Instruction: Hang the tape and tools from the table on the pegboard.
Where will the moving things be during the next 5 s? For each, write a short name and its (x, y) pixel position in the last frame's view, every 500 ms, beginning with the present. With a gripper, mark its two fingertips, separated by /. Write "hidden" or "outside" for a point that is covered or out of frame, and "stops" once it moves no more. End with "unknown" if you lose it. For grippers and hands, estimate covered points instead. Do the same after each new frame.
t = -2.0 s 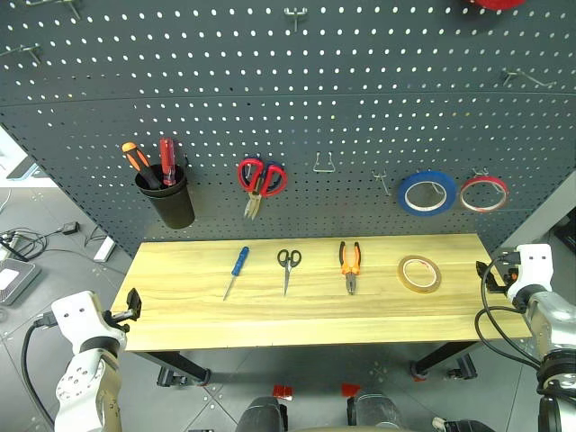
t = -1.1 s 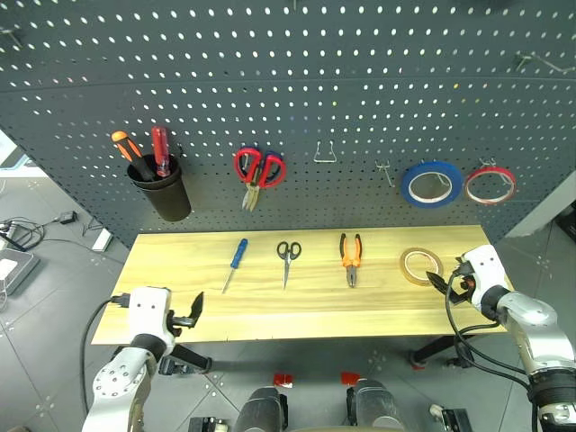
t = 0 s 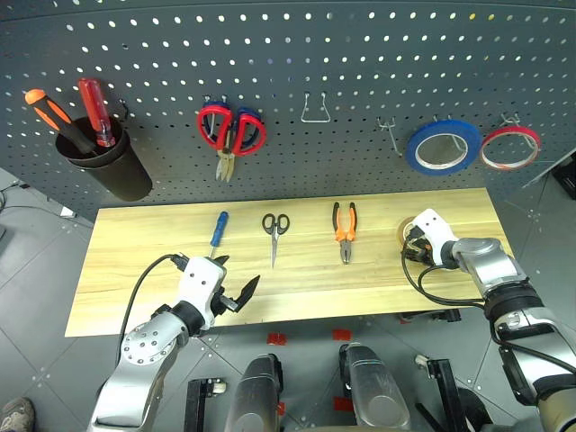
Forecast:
yellow tape roll: (418, 235) (417, 207) (408, 153) (396, 145) (389, 145) (379, 148) (377, 148) (368, 147) stops
left gripper: (229, 257)/(260, 275) (236, 249)/(266, 270) (239, 239)/(269, 262) (242, 221)/(273, 245) (247, 201)/(280, 228) (250, 192)/(283, 219) (244, 215)/(275, 244) (229, 242)/(258, 272) (222, 240)/(251, 269) (219, 238)/(248, 266) (218, 237)/(247, 265)
right gripper: (403, 253)/(417, 237) (393, 232)/(403, 222) (378, 185)/(388, 175) (370, 172)/(379, 163) (365, 182)/(380, 168) (359, 205)/(387, 182) (340, 233)/(372, 220) (322, 224)/(351, 221) (317, 223)/(352, 221) (315, 228)/(350, 223) (322, 231)/(344, 228)

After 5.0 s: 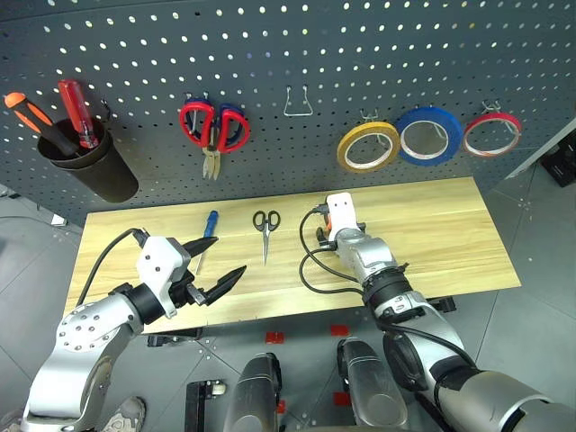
yellow tape roll: (368, 147) (375, 147) (382, 148) (371, 149) stops
orange-handled pliers: (336, 225) (333, 224) (336, 245) (307, 191) (267, 82) (281, 57) (291, 58) (302, 85) (305, 92) stops
left gripper: (218, 238)/(247, 266) (217, 236)/(246, 264) (208, 237)/(239, 262) (202, 227)/(236, 251) (201, 195)/(237, 221) (205, 182)/(241, 207) (205, 179)/(242, 201) (201, 185)/(238, 205) (203, 199)/(241, 212) (218, 214)/(255, 225) (232, 230)/(269, 237)
right gripper: (321, 231)/(345, 228) (327, 230)/(339, 229) (330, 257)/(343, 251) (296, 208)/(320, 191) (254, 114)/(289, 86) (267, 79)/(302, 52) (276, 78)/(313, 53) (285, 110)/(327, 88) (294, 152)/(333, 127) (298, 203)/(329, 176) (302, 255)/(326, 224)

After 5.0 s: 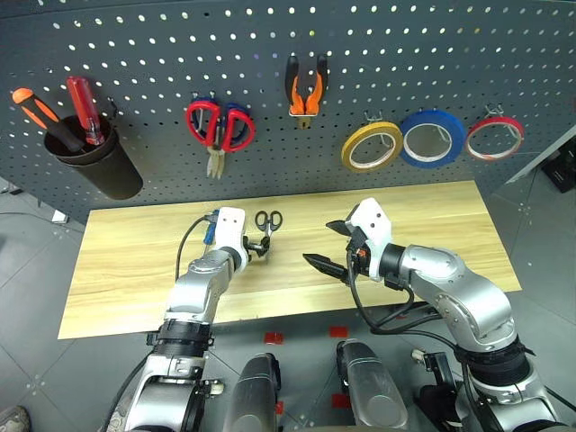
orange-handled pliers: (306, 91) (306, 91) (306, 91) (304, 93) (304, 94) (292, 94) (297, 92) (301, 92) stops
small black scissors: (268, 232) (268, 232) (268, 232) (267, 233) (265, 234) (245, 248) (222, 221) (211, 180) (192, 166) (204, 155) (214, 150)
left gripper: (232, 230)/(269, 237) (247, 236)/(276, 238) (252, 235)/(276, 236) (251, 236)/(269, 235) (258, 239)/(265, 238) (239, 250)/(245, 252) (214, 224)/(219, 227) (201, 182)/(208, 185) (182, 172)/(190, 174) (190, 164)/(201, 167) (192, 166)/(212, 171)
right gripper: (302, 255)/(326, 224) (314, 250)/(337, 224) (319, 244)/(342, 221) (320, 241)/(344, 218) (321, 247)/(344, 222) (316, 251)/(337, 221) (315, 246)/(336, 213) (313, 240)/(333, 204) (309, 231)/(329, 191) (303, 225)/(325, 185) (301, 222)/(323, 183)

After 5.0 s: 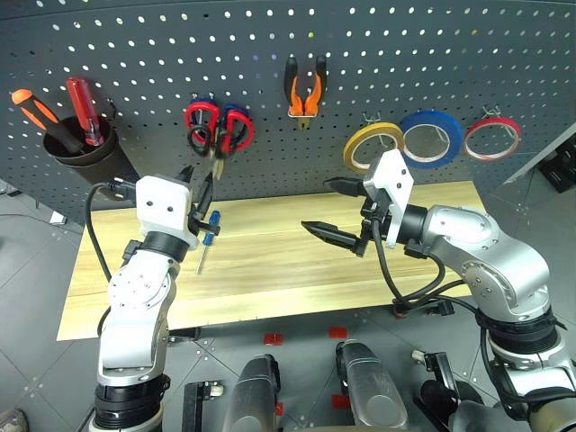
yellow tape roll: (373, 148) (371, 148) (371, 148) (372, 145) (364, 144) (372, 147) hidden hidden (365, 157) (364, 171) (370, 181)
orange-handled pliers: (305, 92) (305, 92) (304, 91) (299, 89) (288, 89) (300, 91) (304, 95) (299, 97) (298, 104) (302, 125) (312, 137)
small black scissors: (214, 150) (216, 144) (213, 143) (208, 142) (199, 144) (211, 144) (213, 145) (211, 147) (212, 152) (223, 167) (238, 175)
blue screwdriver: (208, 239) (208, 239) (207, 239) (205, 242) (203, 252) (146, 173) (40, 65) (75, 118) (102, 153) (124, 165) (144, 167)
left gripper: (192, 166)/(212, 171) (151, 239)/(187, 239) (171, 234)/(202, 235) (191, 238)/(213, 238) (199, 249)/(209, 251) (141, 169)/(157, 173) (32, 51)/(47, 49) (16, 66)/(59, 66) (40, 101)/(97, 104) (147, 209)/(193, 212) (138, 247)/(182, 245)
right gripper: (301, 222)/(323, 183) (295, 245)/(316, 209) (278, 239)/(301, 203) (279, 242)/(301, 206) (285, 246)/(304, 206) (275, 220)/(294, 167) (265, 180)/(289, 131) (263, 181)/(287, 133) (268, 187)/(292, 140) (297, 208)/(325, 173) (341, 242)/(370, 223)

